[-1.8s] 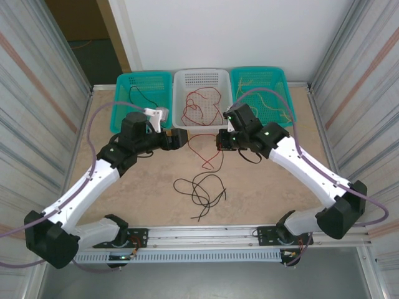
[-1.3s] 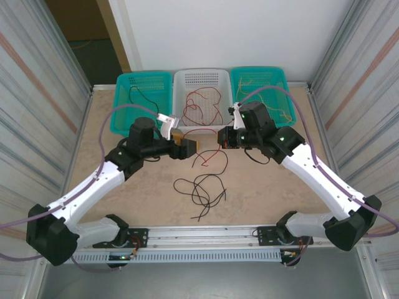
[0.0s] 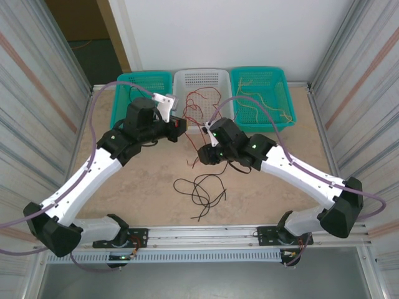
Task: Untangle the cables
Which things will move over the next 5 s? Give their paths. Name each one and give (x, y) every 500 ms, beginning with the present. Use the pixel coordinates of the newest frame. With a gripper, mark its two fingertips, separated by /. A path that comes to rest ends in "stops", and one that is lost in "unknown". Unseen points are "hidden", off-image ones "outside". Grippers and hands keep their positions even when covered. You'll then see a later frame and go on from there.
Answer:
red cable: (196, 138) (199, 98) (197, 110) stops
black cable: (208, 177) (208, 177) (208, 177) (208, 177) (208, 177) (209, 171) (212, 157) (216, 143) (217, 140) (216, 143) (181, 121)
robot's left gripper: (188, 122)/(188, 123) (191, 79)/(191, 80) (186, 79)/(202, 79) (165, 131)/(177, 131) (158, 152)/(169, 152) (161, 155)/(171, 155) (171, 154)/(182, 156) (197, 156)/(210, 160) (234, 150)/(238, 152) (233, 157)/(234, 157) (195, 126)/(196, 126)
robot's right gripper: (201, 154)/(210, 150) (239, 140)/(252, 141) (240, 152)/(253, 153) (221, 175)/(232, 176) (218, 168)/(226, 171) (222, 170)/(222, 170) (219, 150)/(219, 150) (223, 142)/(223, 142) (230, 134)/(231, 134) (231, 141)/(231, 141) (242, 141)/(250, 146)

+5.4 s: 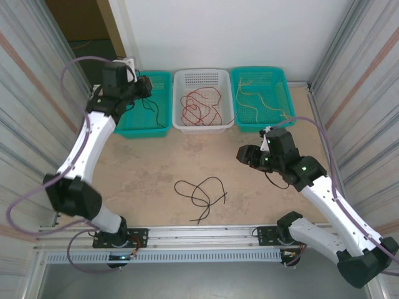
black cable: (146, 99) (148, 115) stops
black cable: (195, 200) (195, 200) (195, 200) (195, 197) (189, 170) (188, 159) (188, 159) (192, 159) (196, 163) (181, 141) (163, 118)
robot's left gripper: (149, 83)/(150, 83) (144, 98)/(161, 94) (155, 164)/(168, 162) (156, 161)/(167, 159) (168, 159)/(176, 156) (171, 155)/(179, 153) (174, 148)/(177, 148) (178, 151)/(178, 151) (184, 163)/(184, 164) (164, 130)/(164, 131) (141, 89)/(141, 89)
robot's right gripper: (238, 154)/(247, 157) (224, 165)/(234, 166) (204, 193)/(212, 191) (205, 194)/(205, 194) (200, 165)/(201, 165) (201, 158)/(202, 157) (200, 158)/(200, 158) (207, 152)/(208, 151) (215, 145)/(217, 145) (216, 144)/(229, 142) (219, 149)/(231, 147)

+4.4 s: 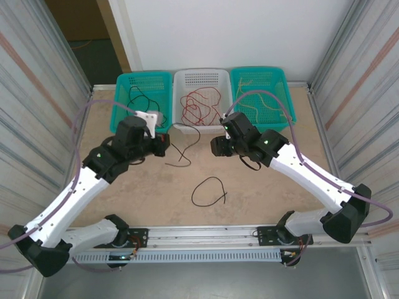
black cable: (183, 145) (165, 121) (152, 103) (151, 104) (150, 108) stops
black cable: (209, 192) (209, 192) (209, 192) (209, 192) (209, 192) (208, 192) (201, 176) (197, 172) (196, 165) (197, 156) (192, 144)
robot's left gripper: (169, 137)/(170, 137) (144, 95)/(144, 95) (130, 87)/(144, 79) (179, 146)/(189, 147) (193, 176)/(200, 180) (176, 166)/(184, 167) (183, 164)/(195, 168) (191, 166)/(196, 168) (193, 158)/(193, 159) (194, 150)/(194, 151) (188, 139)/(188, 139)
robot's right gripper: (215, 145)/(228, 142) (219, 148)/(231, 146) (217, 153)/(230, 151) (224, 156)/(236, 156) (226, 172)/(235, 173) (220, 185)/(220, 185) (212, 169)/(212, 169) (209, 162)/(209, 162) (211, 162)/(224, 158) (207, 158)/(217, 159) (208, 156)/(210, 156)

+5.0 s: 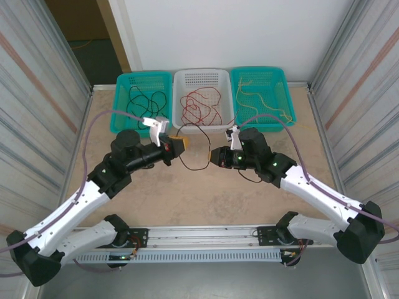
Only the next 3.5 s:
black cable: (194, 146) (167, 116) (141, 86) (145, 102) (150, 113) stops
robot's left gripper: (188, 140)/(189, 141) (179, 116)/(179, 117) (145, 88)/(146, 88) (139, 82)/(148, 77) (137, 96)/(151, 87) (133, 130)/(157, 131) (105, 147)/(127, 143) (120, 141)/(141, 141)
robot's right gripper: (208, 156)/(210, 156) (195, 164)/(197, 164) (202, 162)/(210, 162) (210, 160)/(219, 160) (229, 146)/(241, 146) (244, 137)/(268, 138) (286, 142)/(306, 152) (275, 141)/(296, 147)

